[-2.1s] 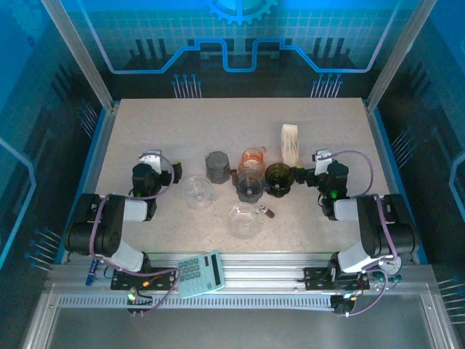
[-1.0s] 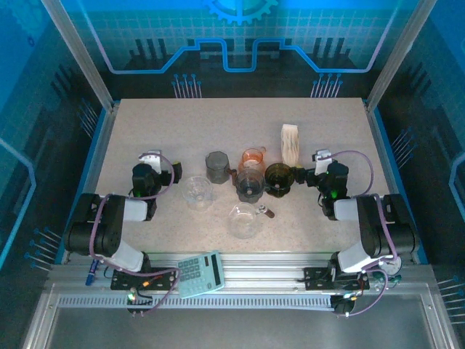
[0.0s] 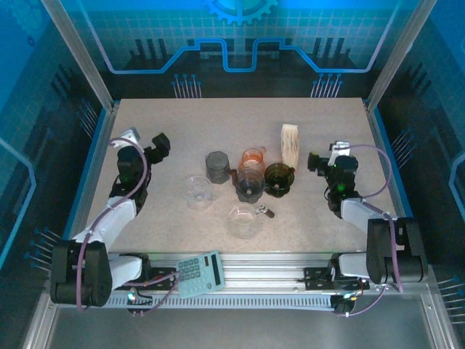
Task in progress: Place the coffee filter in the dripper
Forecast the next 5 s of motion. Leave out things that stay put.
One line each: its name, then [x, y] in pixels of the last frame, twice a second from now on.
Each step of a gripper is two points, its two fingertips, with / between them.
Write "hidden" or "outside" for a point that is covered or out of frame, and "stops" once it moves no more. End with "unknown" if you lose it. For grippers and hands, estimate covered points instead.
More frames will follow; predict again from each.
clear glass dripper: [198, 192] [198, 192] [198, 192] [198, 192] [198, 191] [210, 192] [231, 196] [240, 200] [242, 204] stops
robot's left gripper: [138, 146]/[160, 136] [144, 149]/[157, 132] [174, 163]/[186, 150] [178, 191]/[187, 184] [183, 195]/[187, 193] [187, 192]/[188, 192] [215, 185]/[216, 185] [231, 202]/[232, 202] [230, 201]/[231, 201] [228, 200]/[234, 200] [215, 189]/[240, 190]
robot's right gripper: [315, 153]/[341, 156] [326, 152]/[347, 166] [296, 162]/[319, 170] [278, 168]/[304, 169] [278, 171]/[303, 171] [278, 172]/[304, 172] [281, 173]/[307, 173] [285, 174]/[311, 175] stops

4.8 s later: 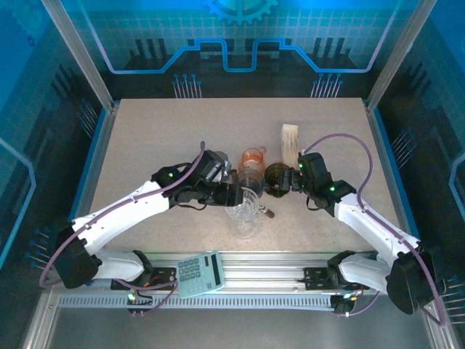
white paper coffee filter: [290, 144] [290, 144] [290, 144] [290, 144] [290, 144] [290, 144] [292, 145] [293, 143] [285, 149] [269, 177] [256, 200]
robot's left gripper: [223, 198]/[241, 199] [199, 181]/[223, 179] [191, 192]/[215, 189] [189, 191]/[213, 189] [188, 191]/[212, 189] [187, 192]/[211, 188] [187, 192]/[211, 189] [187, 192]/[211, 189] [188, 189]/[212, 186] [191, 188]/[215, 187] [194, 191]/[217, 192]
robot's right gripper: [285, 176]/[311, 176] [290, 156]/[310, 158] [289, 139]/[297, 139] [289, 139]/[294, 139] [291, 140]/[294, 140] [292, 140]/[292, 140] [295, 134]/[295, 134] [300, 134]/[300, 134] [296, 136]/[297, 136] [277, 176]/[277, 175] [259, 189]/[259, 189]

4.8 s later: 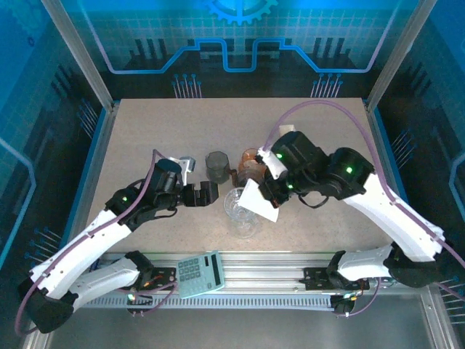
white paper coffee filter: [259, 200] [253, 199] [247, 198] stops
robot's left gripper: [193, 190]/[217, 190] [195, 193]/[217, 194] [194, 193]/[216, 194] [197, 191]/[219, 190] [198, 190]/[220, 189] [198, 190]/[220, 189] [199, 188]/[221, 187] [198, 189]/[218, 185] [203, 185]/[222, 182] stops
robot's right gripper: [263, 190]/[263, 190] [245, 191]/[245, 190] [232, 200]/[239, 194] [241, 196]/[257, 182] [242, 197]/[251, 188] [242, 198]/[244, 196] [240, 202]/[240, 202] [229, 213]/[238, 202] [226, 215]/[238, 198] [248, 192]/[262, 182] [248, 196]/[258, 190]

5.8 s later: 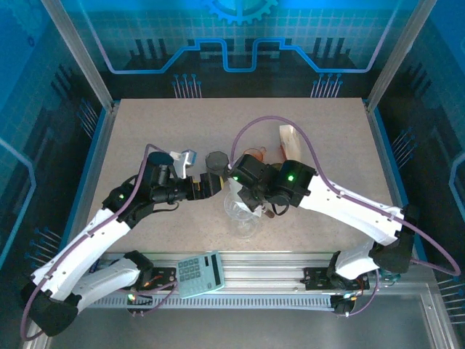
white paper coffee filter: [246, 196] [245, 195] [245, 194] [244, 196] [240, 201] stops
robot's left gripper: [204, 186]/[222, 183] [205, 186]/[224, 183] [207, 187]/[225, 185] [207, 187]/[225, 185] [212, 192]/[229, 190] [215, 200]/[228, 200] [215, 203]/[225, 203] [215, 205]/[225, 205] [215, 204]/[227, 204] stops
robot's right gripper: [251, 190]/[251, 190] [250, 191]/[250, 191] [249, 191]/[250, 191] [247, 189]/[248, 189] [245, 194]/[246, 194] [246, 196]/[247, 196] [242, 204]/[254, 191] [246, 205]/[262, 190] [244, 209]/[261, 195] stops

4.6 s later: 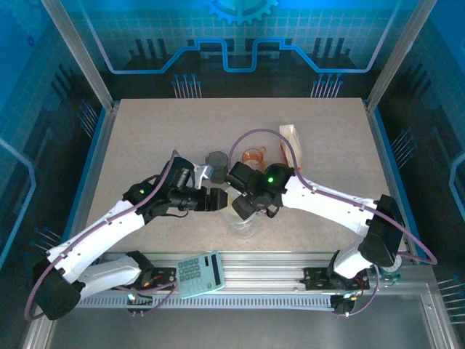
robot's left gripper: [215, 202]/[229, 201] [216, 201]/[227, 201] [218, 200]/[227, 200] [219, 199]/[228, 199] [223, 197]/[230, 197] [222, 197]/[230, 196] [220, 196]/[231, 195] [219, 201]/[227, 200] [221, 201]/[226, 201] [224, 199]/[228, 198] [224, 199]/[228, 198]
robot's right gripper: [243, 208]/[260, 195] [244, 207]/[261, 194] [243, 206]/[261, 192] [248, 200]/[266, 188] [248, 200]/[267, 188] [243, 206]/[260, 194] [242, 208]/[259, 195] [242, 208]/[259, 194] [242, 204]/[261, 191] stops

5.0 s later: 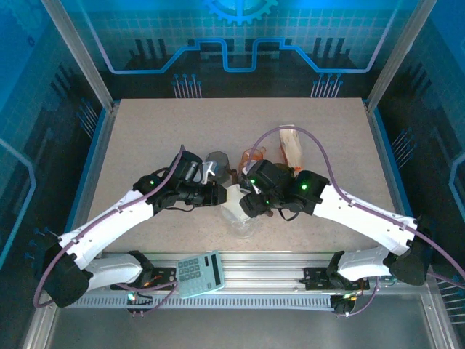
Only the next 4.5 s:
robot's right gripper: [247, 204]/[264, 192] [253, 201]/[259, 197] [254, 201]/[260, 197] [249, 203]/[264, 193] [249, 200]/[266, 188] [237, 209]/[247, 199] [235, 213]/[237, 211] [233, 216]/[236, 212] [235, 202]/[251, 187] [247, 197]/[265, 185]

